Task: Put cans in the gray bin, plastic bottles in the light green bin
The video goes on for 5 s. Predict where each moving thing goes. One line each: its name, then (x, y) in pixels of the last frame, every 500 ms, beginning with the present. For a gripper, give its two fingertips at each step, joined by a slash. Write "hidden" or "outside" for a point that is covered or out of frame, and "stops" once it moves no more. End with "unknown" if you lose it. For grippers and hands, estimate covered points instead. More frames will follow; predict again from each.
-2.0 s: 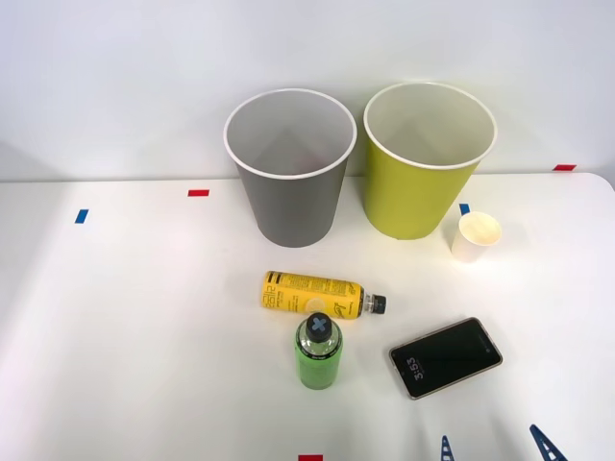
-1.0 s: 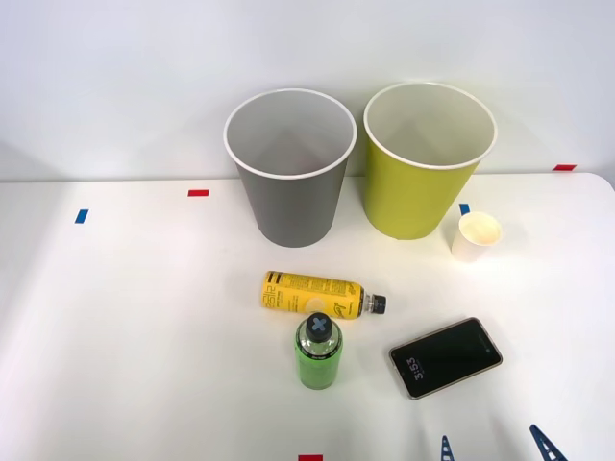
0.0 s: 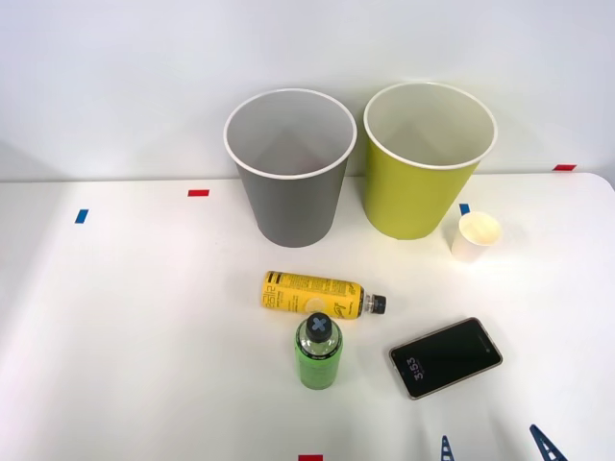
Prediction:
robot's right gripper: (449, 441)/(531, 432) (449, 441)/(531, 432) (449, 441)/(531, 432) (449, 441)/(531, 432) (430, 433)/(507, 412) (390, 432)/(457, 389) (363, 427)/(427, 376) (334, 390)/(393, 338) (309, 369)/(366, 319) (292, 366)/(348, 316) (283, 360)/(338, 311)

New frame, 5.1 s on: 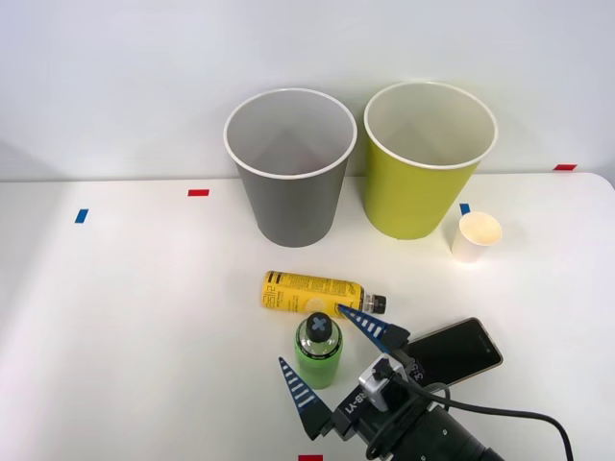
green plastic bottle: (318, 353) (318, 353) (323, 351) (333, 307) (346, 247) (374, 180) (403, 112) (435, 57) (442, 70) (425, 112) (426, 149)
robot's right gripper: (284, 360)/(339, 310) (289, 358)/(337, 315) (309, 337)/(317, 330) (308, 317)/(316, 311) (330, 236)/(338, 231) (354, 142)/(363, 138) (399, 62)/(408, 59) (431, 32)/(439, 31) (442, 32)/(456, 30) (402, 43)/(470, 25) (416, 94)/(491, 63)

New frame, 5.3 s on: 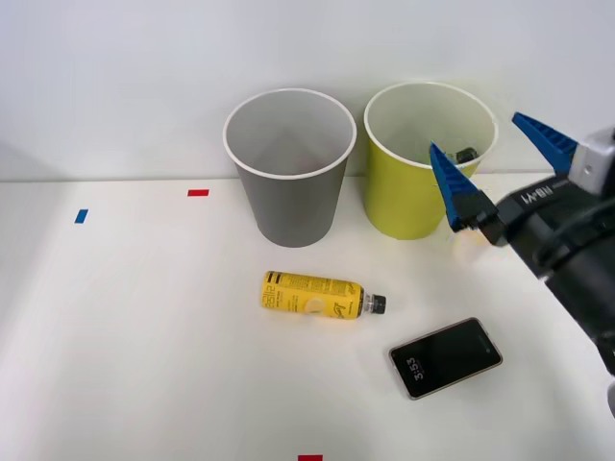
robot's right gripper: (438, 150)/(515, 121) (483, 226)/(562, 211) (482, 280)/(555, 278) (467, 320)/(539, 324) (448, 332)/(519, 331) (440, 366)/(513, 355) (438, 427)/(518, 412) (443, 437)/(524, 424) stops

